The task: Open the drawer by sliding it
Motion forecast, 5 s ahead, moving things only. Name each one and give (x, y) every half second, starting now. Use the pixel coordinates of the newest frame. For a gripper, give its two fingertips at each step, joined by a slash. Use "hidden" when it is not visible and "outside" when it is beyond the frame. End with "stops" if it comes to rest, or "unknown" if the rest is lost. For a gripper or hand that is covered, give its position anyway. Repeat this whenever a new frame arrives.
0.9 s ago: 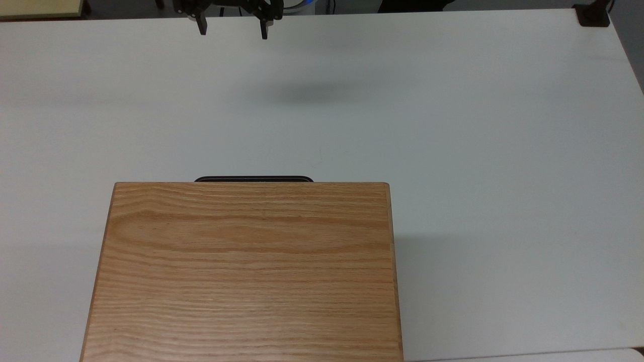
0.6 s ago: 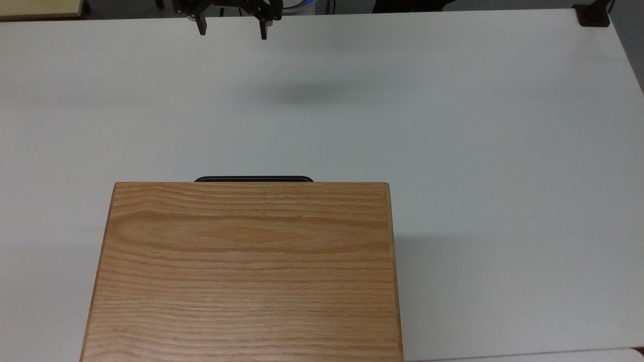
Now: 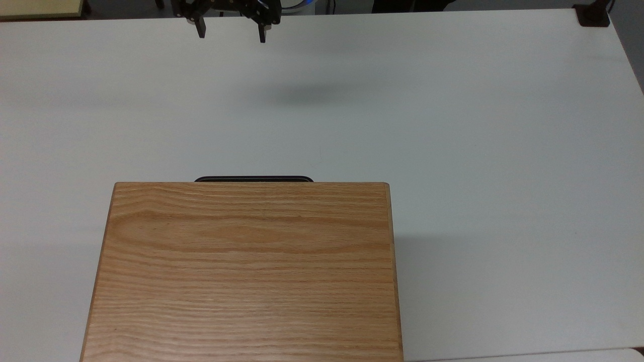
wooden drawer with black handle: (251, 257) (251, 257) (251, 257) (251, 257) (251, 257) (251, 257) (251, 256) (251, 254) (252, 239) (255, 176) (257, 151)
gripper: (207, 31)/(262, 36) (206, 35)/(257, 50) (219, 32)/(252, 65) (235, 64)/(240, 101) (253, 124)/(245, 155) (254, 171)/(249, 187) (259, 179)/(257, 186) (259, 179)/(257, 184) (259, 166)/(258, 171) (262, 110)/(261, 114) (252, 76)/(249, 81)

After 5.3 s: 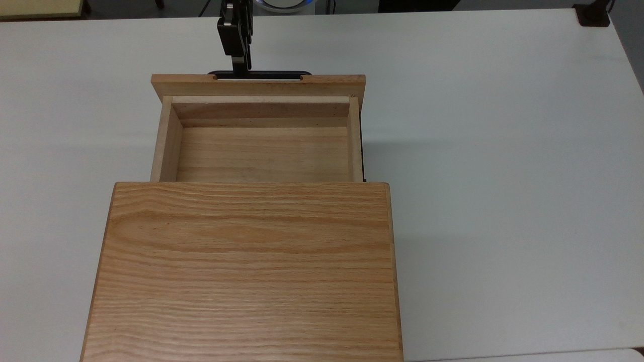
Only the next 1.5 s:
gripper: (246, 65)/(243, 72) (243, 23)/(242, 41) outside/(261, 3) outside

